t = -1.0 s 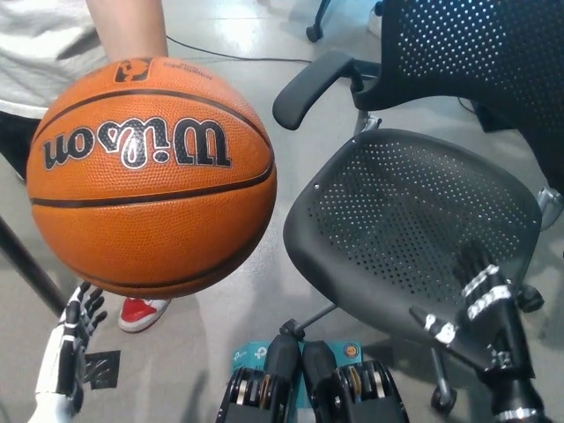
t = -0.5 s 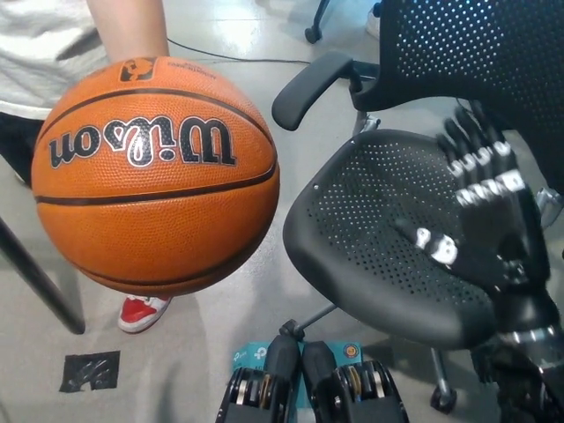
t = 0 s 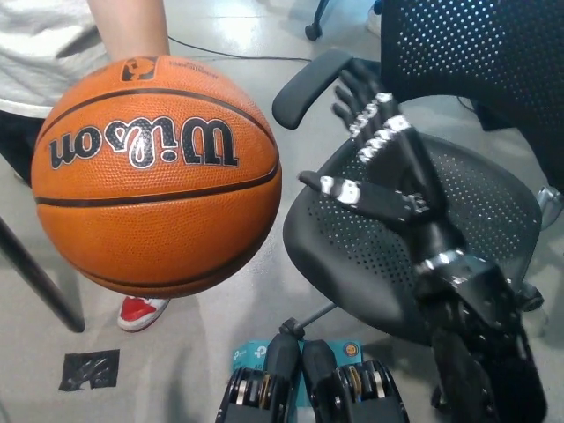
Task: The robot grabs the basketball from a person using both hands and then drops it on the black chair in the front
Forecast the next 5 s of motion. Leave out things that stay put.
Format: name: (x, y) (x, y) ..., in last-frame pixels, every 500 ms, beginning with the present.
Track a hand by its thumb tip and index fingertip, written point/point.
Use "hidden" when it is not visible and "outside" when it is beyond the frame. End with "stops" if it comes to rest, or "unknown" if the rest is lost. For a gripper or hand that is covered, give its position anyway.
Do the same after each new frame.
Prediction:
orange basketball: (157, 176) (134, 178) (146, 178) (147, 182) (139, 166) (132, 161) (123, 157) (127, 117) (140, 76) (216, 35) (358, 19)
left robot hand: outside (2, 226)/(12, 210) (4, 183)/(28, 152) (9, 185)/(32, 159) (0, 183)/(26, 154) (0, 187)/(25, 154) (0, 187)/(22, 152) (0, 148)/(19, 116) (6, 102)/(26, 68) (80, 42)/(92, 21) (244, 0)/(237, 0)
right robot hand: (300, 176)/(334, 107) (263, 163)/(293, 97) (264, 180)/(278, 100) (271, 192)/(271, 139) (258, 186)/(258, 113) (245, 188)/(257, 108) (232, 164)/(245, 91) (235, 94)/(249, 39) (255, 43)/(265, 4) (336, 14)/(346, 0) (472, 6)/(479, 0)
human hand: outside outside outside outside outside outside outside (107, 207)/(129, 233) (96, 206)/(105, 237) (56, 186)/(61, 204) (25, 154)/(43, 156)

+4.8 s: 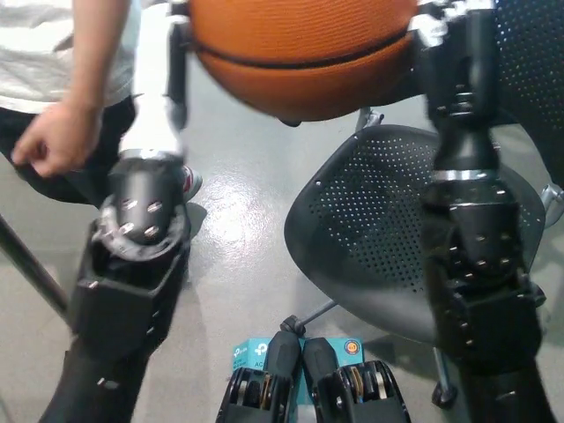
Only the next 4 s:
orange basketball: (304, 4) (439, 40) (429, 94) (417, 141) (441, 140) (453, 153) (443, 162) (441, 155) (448, 155)
left robot hand: (179, 0)/(176, 0) (342, 0)/(328, 0) (357, 45)/(343, 50) (367, 84)/(352, 93) (392, 70)/(370, 76) (363, 13)/(338, 28) (344, 6)/(327, 12) (278, 141)/(270, 132) (167, 245)/(161, 233)
right robot hand: (418, 0)/(432, 0) (553, 16)/(551, 0) (531, 75)/(528, 64) (507, 127)/(506, 118) (534, 79)/(550, 81) outside outside (490, 199)/(548, 159) (427, 282)/(483, 226)
human hand: (16, 160)/(37, 157) (39, 145)/(53, 155) (47, 147)/(60, 158) (52, 152)/(65, 163) (57, 151)/(69, 162) (56, 153)/(68, 163) (74, 148)/(88, 157) (71, 149)/(84, 157) (65, 151)/(76, 164)

